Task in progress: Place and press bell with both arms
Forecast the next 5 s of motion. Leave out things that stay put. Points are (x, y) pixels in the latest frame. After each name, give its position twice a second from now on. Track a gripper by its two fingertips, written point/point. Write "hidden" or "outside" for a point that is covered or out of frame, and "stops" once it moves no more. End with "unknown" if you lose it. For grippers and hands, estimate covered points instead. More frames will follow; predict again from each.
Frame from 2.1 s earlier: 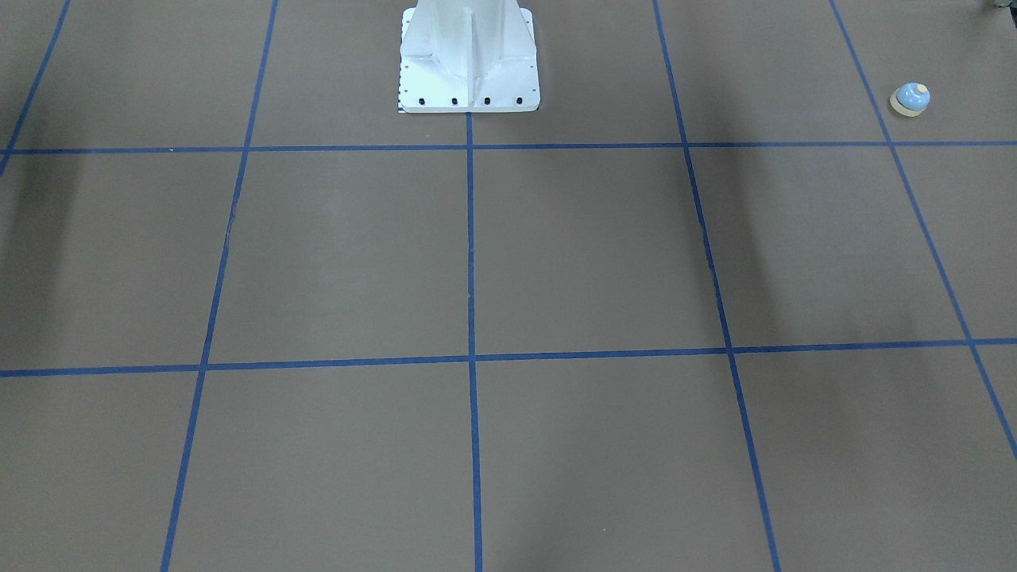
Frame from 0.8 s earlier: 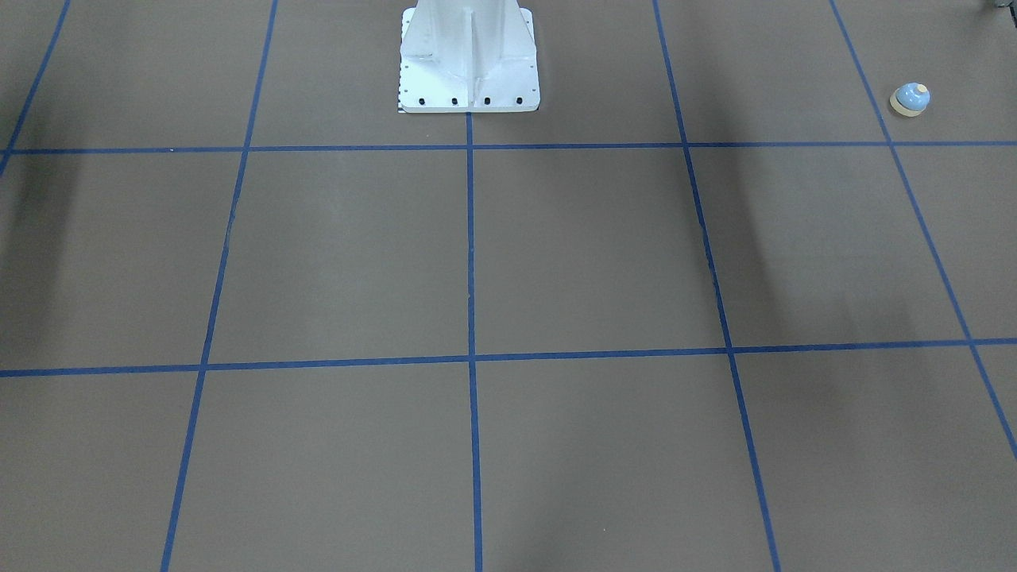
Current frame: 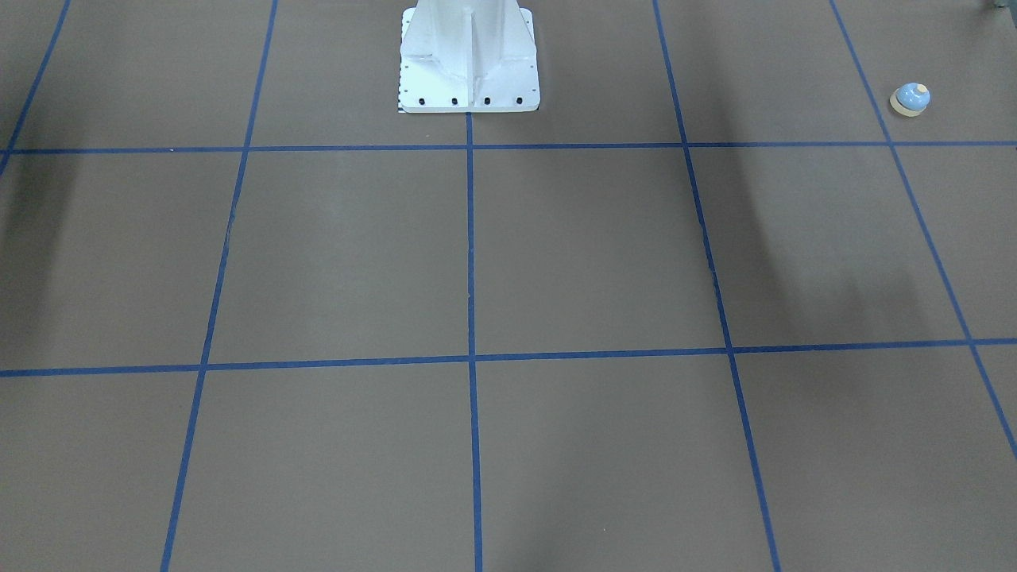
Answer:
robot's left gripper: outside outside/(1001, 131) (1011, 115)/(972, 123) (971, 119)/(928, 123) (963, 111)/(919, 114) (948, 111)/(904, 113) (941, 112)/(898, 112) (923, 106)/(882, 104) (923, 92)/(883, 90) stops

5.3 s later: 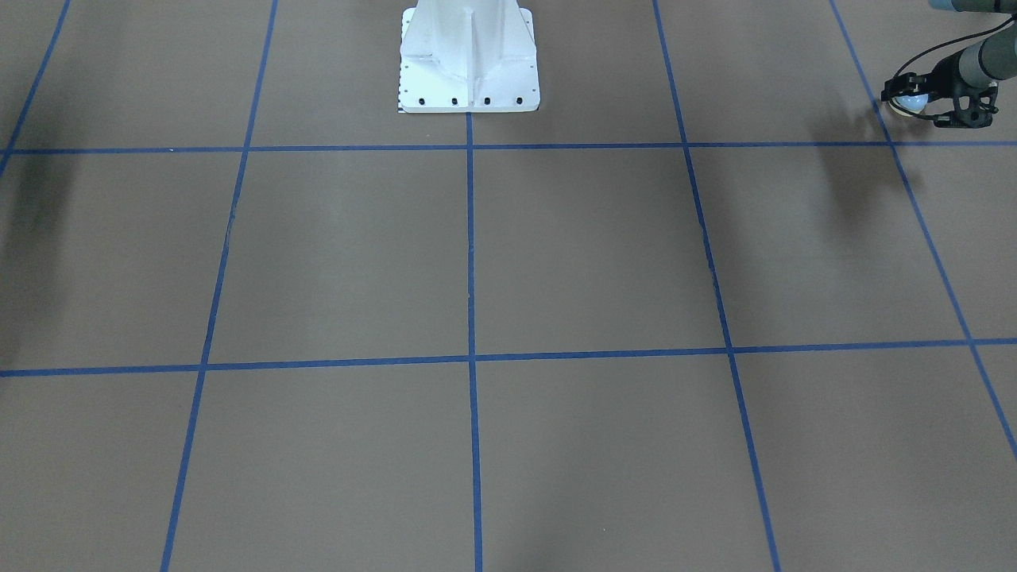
small blue bell: (909, 100) (908, 99) (904, 92) (889, 90) (832, 111) (735, 170) hidden hidden hidden hidden hidden
robot's left gripper: (923, 98)/(881, 97) (921, 98)/(882, 97) (915, 94)/(885, 93) (899, 87)/(871, 83) (838, 109)/(810, 107) (748, 167)/(716, 166) (631, 220)/(593, 223) (525, 244)/(485, 248) (493, 248)/(455, 252) stops

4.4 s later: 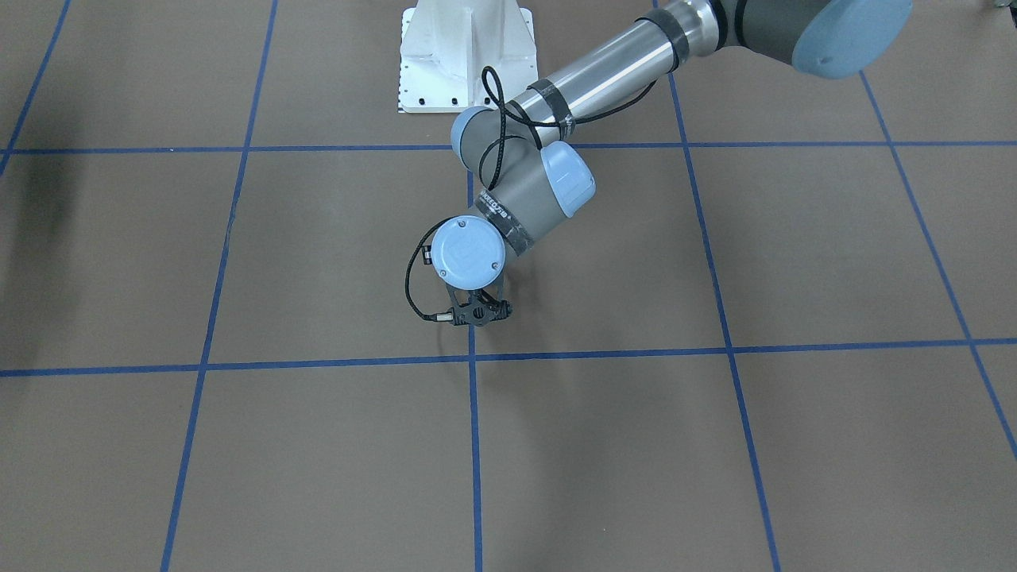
robot's left gripper: (491, 246)/(454, 251) (493, 248)/(450, 253) (501, 258)/(444, 263) (608, 269)/(550, 272) (775, 274)/(718, 269) (886, 269)/(829, 258) (917, 262)/(859, 251) (921, 261)/(864, 250) stops
robot's right gripper: outside outside outside (42, 299)/outside (253, 293)/(189, 301) (392, 248)/(381, 248) (471, 232)/(471, 232) (507, 241)/(507, 241) (485, 252)/(485, 252) (478, 255)/(478, 255) (477, 253)/(477, 253)

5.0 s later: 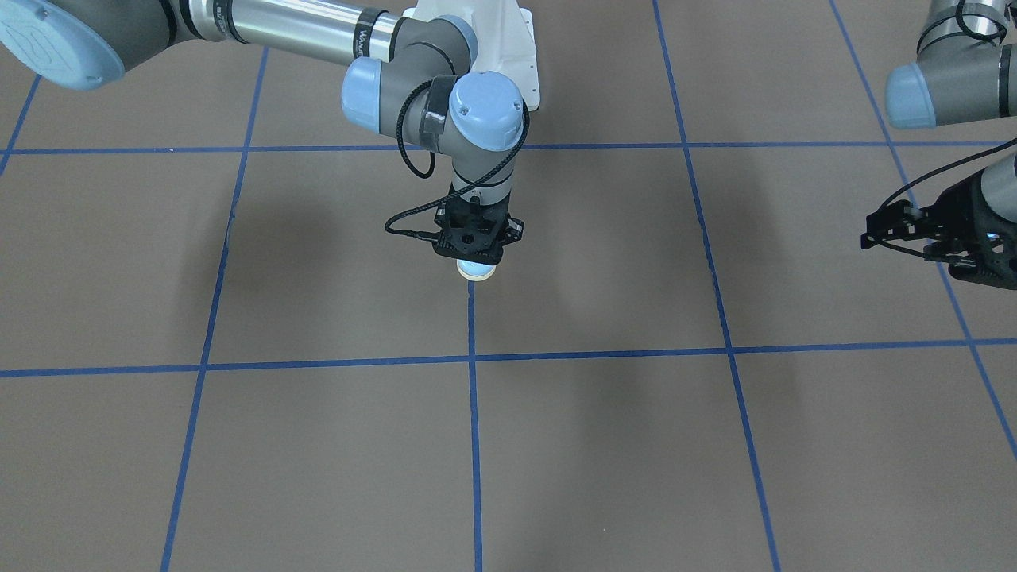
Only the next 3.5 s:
robot's left gripper: (924, 254)/(865, 243) (923, 253)/(865, 242) (922, 252)/(864, 240) (923, 250)/(864, 239) (928, 248)/(869, 236) (985, 239)/(925, 224) outside/(983, 212) outside/(1006, 211)
robot's right gripper: (477, 253)/(477, 253) (475, 251)/(475, 251) (472, 251)/(472, 251) (330, 259)/(330, 259) (97, 278)/(97, 278) outside outside outside

